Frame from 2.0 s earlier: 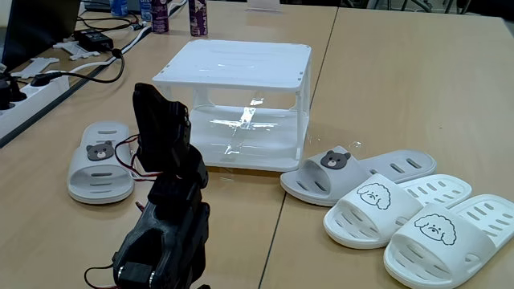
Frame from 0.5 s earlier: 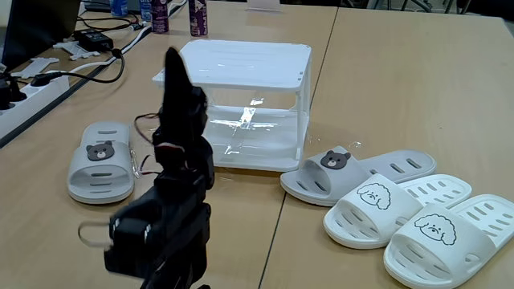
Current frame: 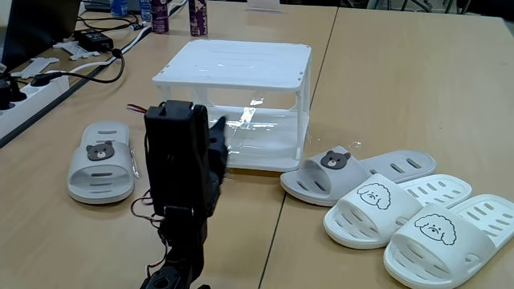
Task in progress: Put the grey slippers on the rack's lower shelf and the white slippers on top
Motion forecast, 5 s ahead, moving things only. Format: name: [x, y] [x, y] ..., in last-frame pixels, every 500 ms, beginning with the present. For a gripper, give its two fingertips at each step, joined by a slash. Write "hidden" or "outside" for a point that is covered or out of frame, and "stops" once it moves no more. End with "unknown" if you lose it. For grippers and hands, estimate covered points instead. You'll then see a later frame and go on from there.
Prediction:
grey bear slipper: [101, 163] [101, 163] [101, 163] [99, 159] [97, 157] [95, 139] [134, 140] [187, 148] [195, 134] [205, 131] [201, 128]
gripper: [228, 119]/[228, 119] [119, 158]/[118, 175] [104, 142]/[102, 159] [96, 146]/[95, 163] [89, 137]/[87, 158] [90, 118]/[90, 118] [133, 119]/[133, 120] [181, 110]/[181, 111] [185, 107]/[185, 107] [194, 103]/[194, 104] [193, 106]/[189, 126]

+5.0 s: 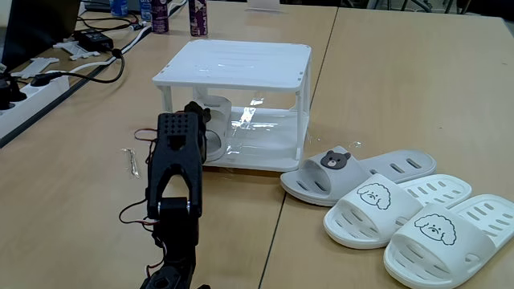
grey bear slipper: [356, 175] [356, 175] [356, 175] [356, 175] [357, 175] [365, 167] [370, 141] [341, 144] [286, 160] [246, 157] [250, 143]
gripper: [193, 106]/[189, 126] [190, 107]/[186, 129] [212, 135]/[211, 137] [307, 149]/[304, 159] [322, 144]/[319, 160] [354, 144]/[352, 150] [363, 114]/[363, 115] [321, 116]/[320, 117] [259, 131]/[259, 132] [215, 133]/[215, 134] [233, 105]/[233, 105]

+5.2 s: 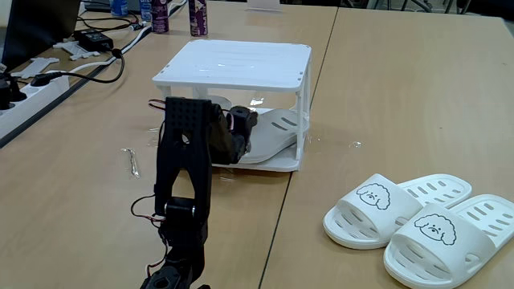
grey bear slipper: [261, 136] [275, 129] [263, 138] stops
white dog slipper: [394, 210] [394, 210] [394, 210] [394, 210] [394, 210] [394, 210] [394, 210] [412, 149] [339, 101] [243, 58] [189, 37]
gripper: [248, 110]/[248, 111] [268, 103]/[266, 113] [259, 108]/[255, 125] [248, 125]/[247, 127] [326, 188]/[326, 188] [360, 184]/[354, 203] [394, 183]/[388, 201] [417, 132]/[417, 133] [382, 16]/[382, 17] outside outside

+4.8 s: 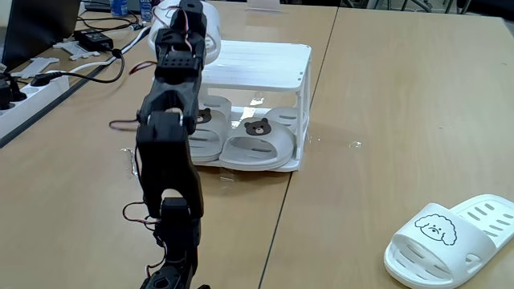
white dog slipper: [186, 31] [195, 45] [197, 53] stops
white dog slipper: [452, 240] [452, 240] [452, 240] [452, 240] [452, 240] [452, 240] [452, 240] [453, 239] [463, 230] [451, 168] [387, 50]
gripper: outside [204, 16]/[204, 16] [205, 27]/[202, 45] [207, 34]/[203, 55] [229, 22]/[229, 23] [314, 143]/[314, 143] [392, 231]/[392, 231] [429, 226]/[422, 244] [463, 218]/[459, 235] [490, 173]/[490, 174] outside

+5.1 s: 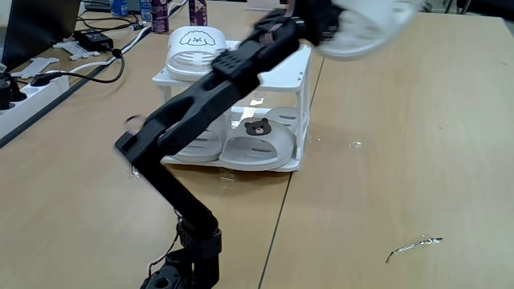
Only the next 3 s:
white dog slipper: [370, 18] [246, 15] [253, 24] [259, 50] [262, 57] stops
gripper: outside outside [257, 4]/[257, 5] [262, 22]/[261, 30] [270, 35]/[265, 55] [253, 5]/[251, 13] outside

